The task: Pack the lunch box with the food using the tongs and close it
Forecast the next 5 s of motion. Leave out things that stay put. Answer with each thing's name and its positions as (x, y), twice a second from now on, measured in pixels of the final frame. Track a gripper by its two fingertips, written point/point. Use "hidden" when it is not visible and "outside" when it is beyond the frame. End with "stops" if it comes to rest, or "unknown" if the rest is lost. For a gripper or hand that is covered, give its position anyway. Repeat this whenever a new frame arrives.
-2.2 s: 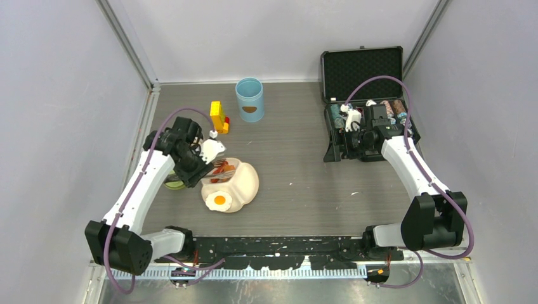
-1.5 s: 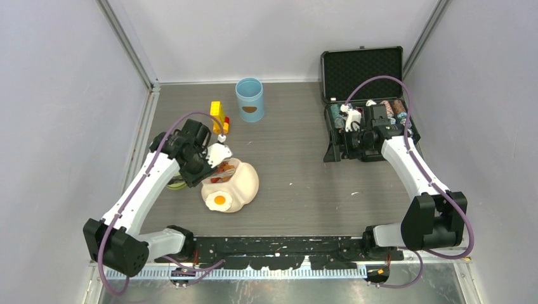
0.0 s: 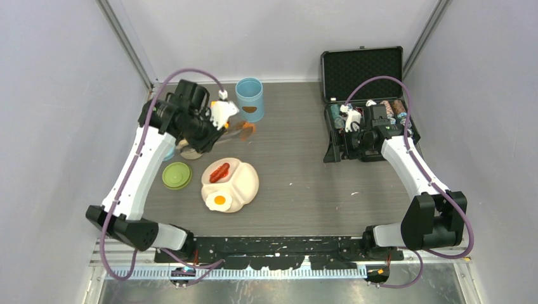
metal tongs: (217, 138) (227, 91) (234, 90) (228, 98) (210, 128) (198, 168) (200, 175) (202, 173) (203, 172) (205, 166) (214, 132)
orange-brown toy meat piece: (248, 129) (249, 81) (250, 81) hidden hidden hidden hidden hidden hidden hidden hidden
red toy sausage: (219, 172) (219, 172) (219, 172) (219, 172) (219, 172) (219, 172) (220, 172) (220, 170) (221, 169) (223, 164) (235, 127)
robot's left gripper: (206, 143)/(210, 149) (217, 97)/(223, 102) (222, 100)/(230, 105) (219, 97)/(228, 103) (195, 136)/(204, 144) (181, 176)/(189, 185) (183, 175)/(191, 184) (189, 176)/(194, 183) (192, 176)/(197, 183) (194, 170)/(198, 175) (204, 141)/(208, 146)
robot's right gripper: (324, 160)/(341, 157) (328, 158)/(344, 156) (339, 151)/(356, 152) (337, 152)/(353, 153) (336, 157)/(352, 157) (331, 163)/(346, 161) stops

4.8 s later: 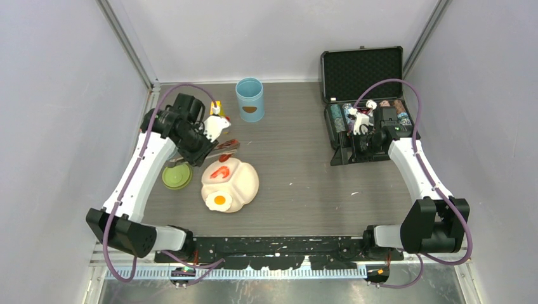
metal tongs: (207, 155) (224, 104) (234, 86) (237, 92) (233, 89) (209, 123) (199, 148) (196, 166) (198, 174) (200, 173) (203, 158)
red toy sausage: (229, 151) (244, 96) (251, 79) (251, 87) hidden hidden hidden hidden hidden hidden hidden
orange toy shrimp: (220, 172) (220, 172) (220, 172) (220, 172) (220, 172) (220, 172) (221, 172) (221, 172) (222, 172) (224, 173) (229, 155)
robot's left gripper: (197, 159)/(202, 164) (214, 111)/(220, 115) (232, 91)/(237, 94) (229, 103)/(234, 105) (223, 98)/(233, 102) (199, 121)/(208, 128) (184, 168)/(190, 176) (178, 177)/(183, 183) (182, 177)/(186, 183) (187, 175)/(190, 181) (190, 163)/(193, 168)

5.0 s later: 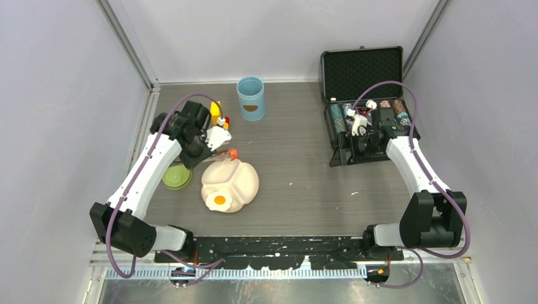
metal tongs: (203, 158) (221, 111) (231, 95) (233, 93) (207, 126) (195, 177) (177, 196) (177, 200) (178, 204) (180, 203) (183, 201)
orange toy shrimp: (230, 155) (247, 99) (255, 85) hidden hidden hidden hidden hidden hidden hidden hidden
robot's left gripper: (190, 162)/(193, 167) (209, 120)/(213, 124) (223, 100)/(227, 104) (221, 93)/(229, 100) (195, 128)/(204, 136) (177, 178)/(183, 189) (165, 188)/(168, 201) (163, 194)/(163, 207) (163, 200)/(162, 213) (164, 198)/(162, 210) (165, 193)/(163, 206)
robot's right gripper: (331, 164)/(347, 163) (331, 163)/(347, 162) (339, 154)/(356, 154) (339, 153)/(356, 154) (333, 156)/(349, 156) (326, 161)/(341, 158) stops

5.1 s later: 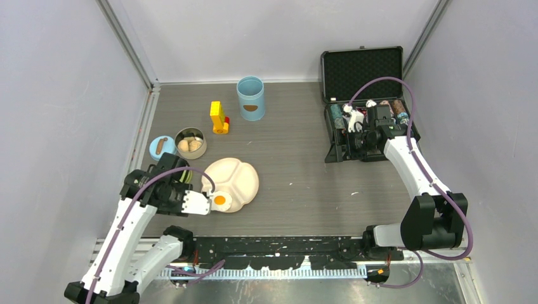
metal tongs: (183, 201) (189, 199) (191, 196) (190, 190) (192, 184) (194, 183) (196, 184) (200, 172) (210, 138) (220, 97) (230, 88)
toy fried egg: (219, 201) (219, 201) (221, 197) (220, 191) (220, 186) (222, 185) (224, 187) (228, 173) (238, 134) (244, 88) (250, 81)
robot's left gripper: (166, 194)/(164, 206) (170, 195)/(168, 204) (173, 190)/(171, 196) (170, 186)/(169, 192) (174, 179)/(174, 184) (177, 179)/(176, 187) (179, 182)/(178, 189) (181, 180)/(180, 183) (186, 151)/(187, 154) (207, 92)/(209, 95) (218, 99)/(220, 101)
robot's right gripper: (326, 161)/(342, 158) (326, 161)/(342, 158) (326, 161)/(342, 158) (326, 161)/(342, 158) (326, 161)/(342, 158) (326, 161)/(342, 159) (326, 161)/(342, 159) (326, 161)/(342, 159) (327, 154)/(344, 151) (330, 152)/(347, 149) (331, 151)/(348, 150)

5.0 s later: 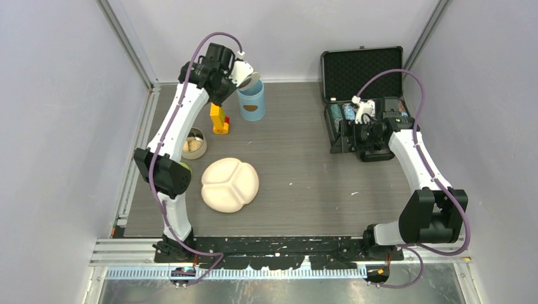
metal tongs: (230, 88) (232, 93) (230, 92) (221, 121) (211, 167) (214, 179) (216, 183) stops
robot's left gripper: (217, 98)/(219, 101) (220, 101)/(222, 104) (219, 97)/(225, 102) (204, 125)/(209, 130) (201, 173)/(205, 179) (202, 183)/(206, 191) (201, 186)/(206, 196) (200, 183)/(206, 198) (191, 158)/(207, 177) (146, 146)/(167, 148) (152, 144)/(167, 146)

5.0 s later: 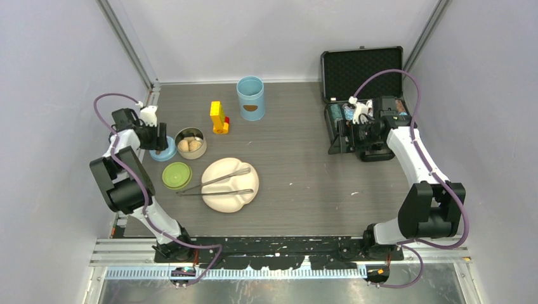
round blue lid with brown handle: (162, 148) (162, 148) (159, 146) (162, 108) (201, 80) (235, 82) (249, 84) stops
robot's left gripper: (152, 144)/(167, 145) (157, 144)/(166, 144) (156, 142)/(158, 142) (157, 104)/(158, 104) (200, 71)/(202, 71) (237, 78)/(238, 78) (248, 81)/(249, 81) (246, 76)/(253, 79) (247, 75)/(255, 78) (251, 73)/(260, 78) (252, 74)/(261, 79)

